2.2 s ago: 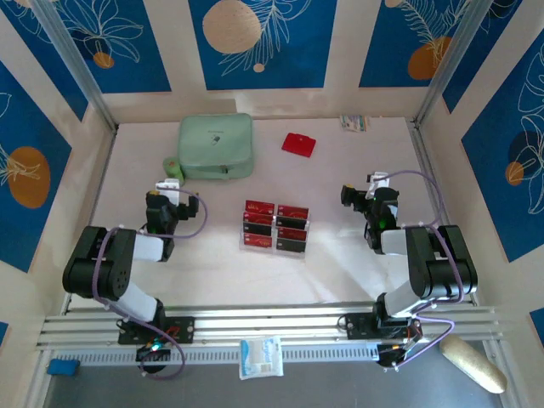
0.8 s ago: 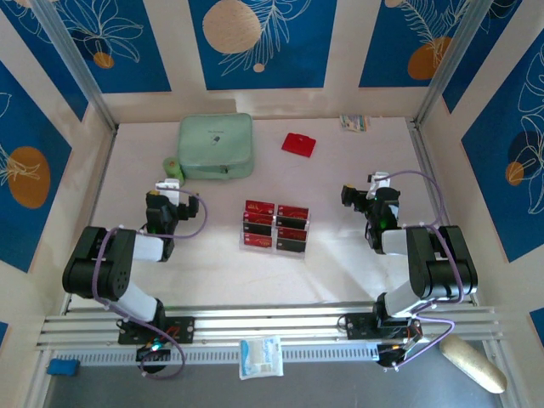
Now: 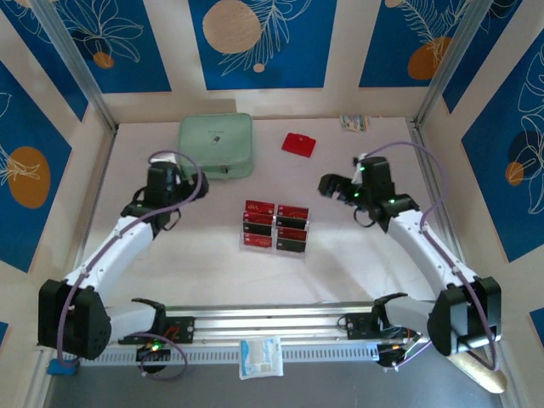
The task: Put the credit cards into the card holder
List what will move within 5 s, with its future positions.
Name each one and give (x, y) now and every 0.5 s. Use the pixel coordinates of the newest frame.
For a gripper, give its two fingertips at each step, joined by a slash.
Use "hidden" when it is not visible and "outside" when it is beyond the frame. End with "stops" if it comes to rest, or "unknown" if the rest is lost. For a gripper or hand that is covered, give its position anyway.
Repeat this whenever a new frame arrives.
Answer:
clear stand with red and black cards: (275, 228) (275, 228) (275, 228) (281, 224) (291, 216) (307, 209) (327, 207) (344, 207) stops
robot's left gripper: (170, 187)/(200, 179) (180, 227)/(211, 223) (193, 235)/(223, 234) (205, 233)/(234, 233) (219, 224)/(248, 224) (238, 218)/(266, 219) (255, 212)/(282, 213) (275, 210)/(303, 212) (255, 199)/(285, 200) (222, 201)/(253, 198) (208, 206)/(239, 201)
robot's right gripper: (325, 184)/(352, 192) (299, 251)/(329, 245) (305, 252)/(335, 247) (310, 246)/(341, 244) (322, 237)/(352, 241) (328, 227)/(358, 234) (345, 210)/(374, 224) (346, 205)/(370, 222) (332, 223)/(354, 241) (309, 225)/(332, 240) (291, 215)/(314, 227)

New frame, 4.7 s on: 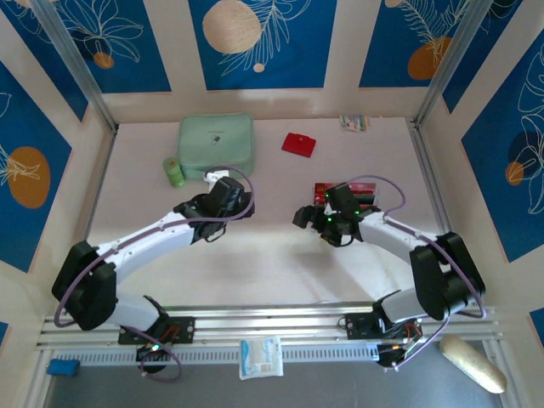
clear stand with red and black cards: (344, 207) (343, 201) (344, 197) (345, 193) (345, 190) (345, 190) (345, 190) (345, 190) (347, 191) (355, 193) (365, 195)
robot's left gripper: (214, 204)/(244, 200) (205, 209)/(235, 203) (198, 213)/(229, 207) (193, 214)/(224, 209) (201, 209)/(232, 205) (207, 208)/(237, 205) (207, 208)/(238, 204) (212, 210)/(242, 206) (213, 208)/(243, 205) (214, 208)/(244, 205) (217, 213)/(247, 210)
robot's right gripper: (298, 223)/(322, 235) (289, 208)/(312, 219) (290, 185)/(311, 197) (277, 122)/(300, 132) (282, 132)/(302, 142) (276, 146)/(295, 155) (275, 146)/(293, 155) (267, 153)/(288, 158) (281, 185)/(303, 190) (308, 180)/(330, 187) (303, 153)/(318, 162)

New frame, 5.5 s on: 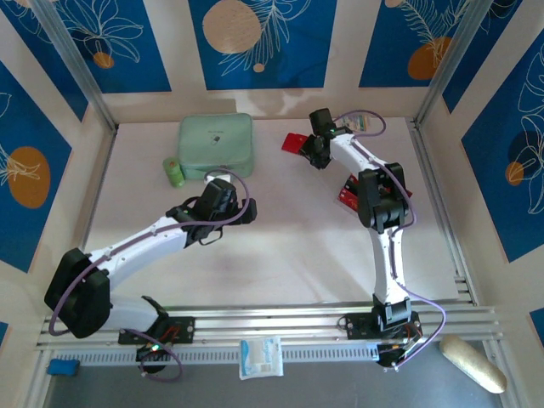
red card holder wallet: (298, 145) (298, 145) (298, 145) (299, 145) (300, 147) (303, 155) stops
robot's right gripper: (305, 155)/(314, 162) (304, 155)/(313, 162) (306, 155)/(314, 162) (307, 154)/(314, 161) (308, 156)/(309, 156) (305, 179)/(305, 179) (290, 196)/(293, 197) (300, 142)/(313, 151) (307, 153)/(318, 162) (309, 159)/(316, 166) (309, 162)/(313, 166)

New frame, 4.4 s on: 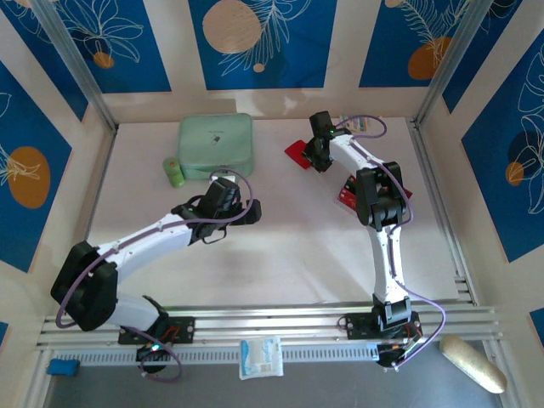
red card holder wallet: (303, 155) (301, 157) (299, 160) (292, 178) (288, 192) (286, 194) (281, 196) (285, 196) (285, 199) (282, 209) (280, 215)
robot's left gripper: (225, 211)/(254, 208) (225, 211)/(254, 208) (225, 211)/(254, 208) (230, 212)/(258, 206) (241, 213)/(262, 199) (259, 209)/(272, 189) (272, 205)/(280, 185) (274, 194)/(276, 187) (277, 187)/(278, 185) (276, 198)/(277, 198) (277, 201)/(278, 200)
robot's right gripper: (308, 159)/(316, 166) (309, 162)/(314, 167) (310, 163)/(310, 163) (298, 174)/(299, 174) (294, 196)/(295, 196) (295, 189)/(296, 189) (287, 194)/(287, 195) (292, 200)/(293, 201) (292, 203)/(300, 209) (299, 196)/(315, 203) (279, 215)/(296, 217)

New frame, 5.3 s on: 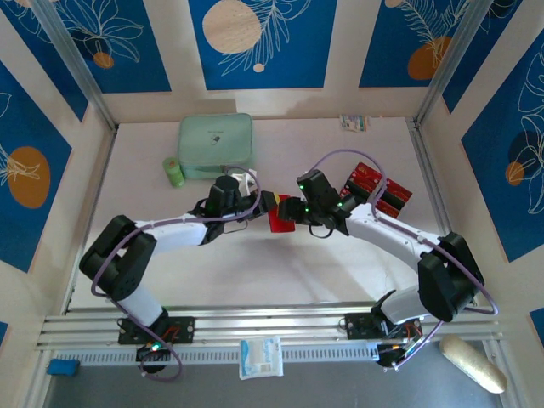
red card holder wallet: (281, 213) (276, 216) (278, 217) (275, 217) (272, 221) (274, 208) (275, 197) (276, 186) (277, 183) stops
robot's left gripper: (277, 200)/(278, 199) (275, 201)/(276, 201) (274, 202)/(275, 202) (273, 203)/(274, 203) (271, 207)/(272, 206) (272, 209)/(273, 208) (267, 174)/(267, 173) (268, 170)/(268, 169) stops
robot's right gripper: (284, 211)/(299, 213) (294, 207)/(302, 209) (294, 212)/(304, 214) (279, 210)/(291, 212) (283, 218)/(285, 219) (298, 223)/(299, 223) (304, 200)/(319, 210) (291, 185)/(303, 195) (295, 183)/(300, 190) (292, 183)/(294, 188) (290, 182)/(291, 184)

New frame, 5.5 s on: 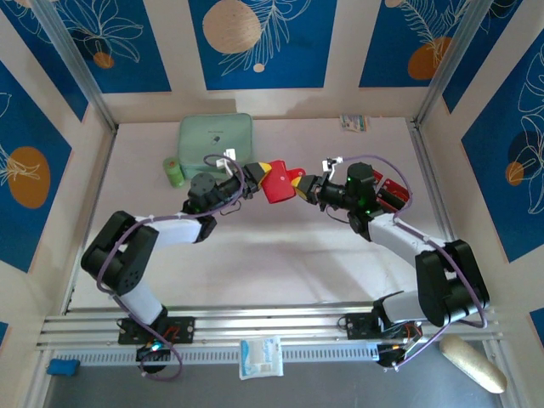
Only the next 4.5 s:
red card holder wallet: (278, 182) (279, 215) (279, 233) (280, 238) (280, 240) (277, 242) (274, 242) (272, 242) stops
robot's left gripper: (270, 170)/(270, 168) (261, 193)/(264, 181) (251, 209)/(259, 197) (264, 203)/(287, 201) (285, 208)/(304, 199) (273, 232)/(293, 221) (258, 237)/(282, 233) (251, 234)/(277, 235) (250, 233)/(276, 234) (246, 237)/(272, 239)
robot's right gripper: (292, 183)/(292, 184) (292, 208)/(292, 208) (293, 233)/(294, 233) (296, 237)/(296, 238) (296, 239)/(297, 239) (300, 242)/(300, 242) (301, 242)/(302, 242) (305, 239)/(310, 242) (298, 222)/(298, 222) (287, 234)/(287, 234)

